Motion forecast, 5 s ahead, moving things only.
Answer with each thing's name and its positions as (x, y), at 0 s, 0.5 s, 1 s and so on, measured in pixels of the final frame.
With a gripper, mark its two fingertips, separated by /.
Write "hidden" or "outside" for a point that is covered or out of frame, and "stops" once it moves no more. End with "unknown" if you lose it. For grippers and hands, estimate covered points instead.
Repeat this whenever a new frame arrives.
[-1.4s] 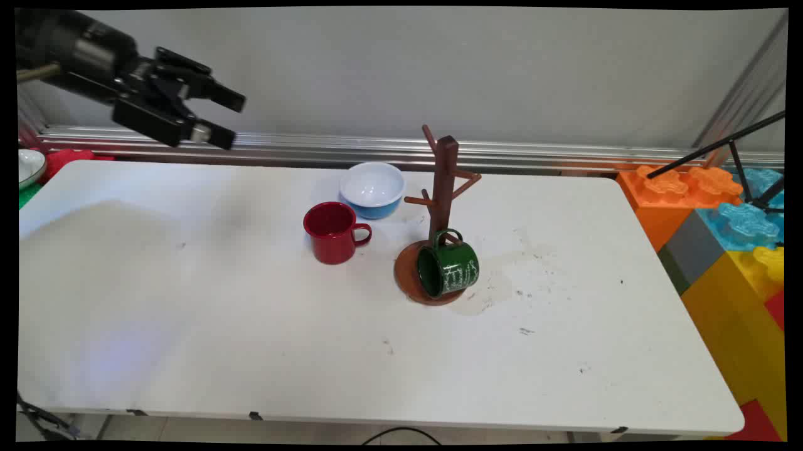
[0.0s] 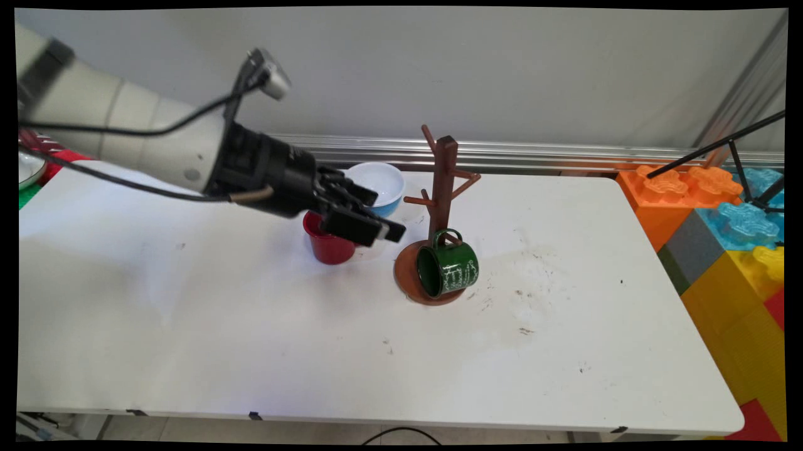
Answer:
black robot gripper: (403, 234)/(376, 199) (416, 268)/(388, 234) (430, 288)/(399, 256) (445, 291)/(414, 260) (460, 294)/(429, 264) (473, 296)/(442, 267) (479, 296)/(448, 267) (475, 291)/(454, 272) (469, 286)/(461, 278) stops

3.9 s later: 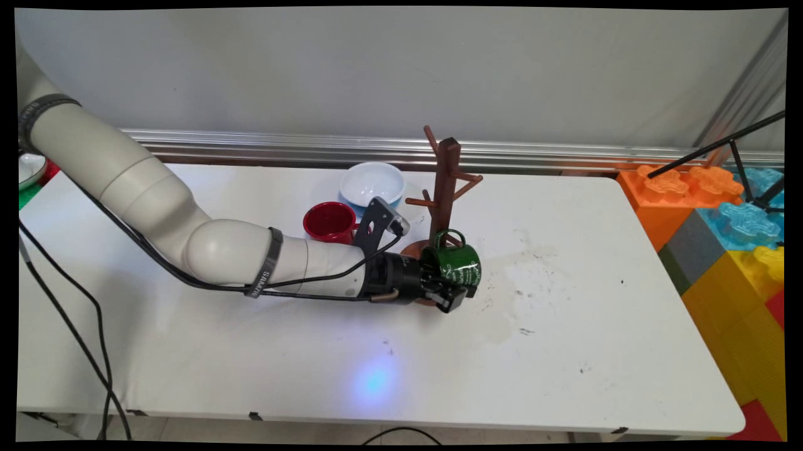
green mug with white lettering: (452, 266) (456, 267) (459, 268) (463, 269) (453, 267) (429, 257) (397, 244) (359, 237) (328, 237) (309, 248) (300, 261)
black robot gripper: (468, 286)/(460, 278) (470, 287)/(463, 279) (472, 288)/(465, 280) (474, 289)/(466, 281) (462, 289)/(455, 281) (433, 284)/(427, 275) (395, 274)/(391, 265) (352, 266)/(349, 257) (319, 266)/(317, 257) (298, 276)/(298, 268) (290, 291)/(290, 282)

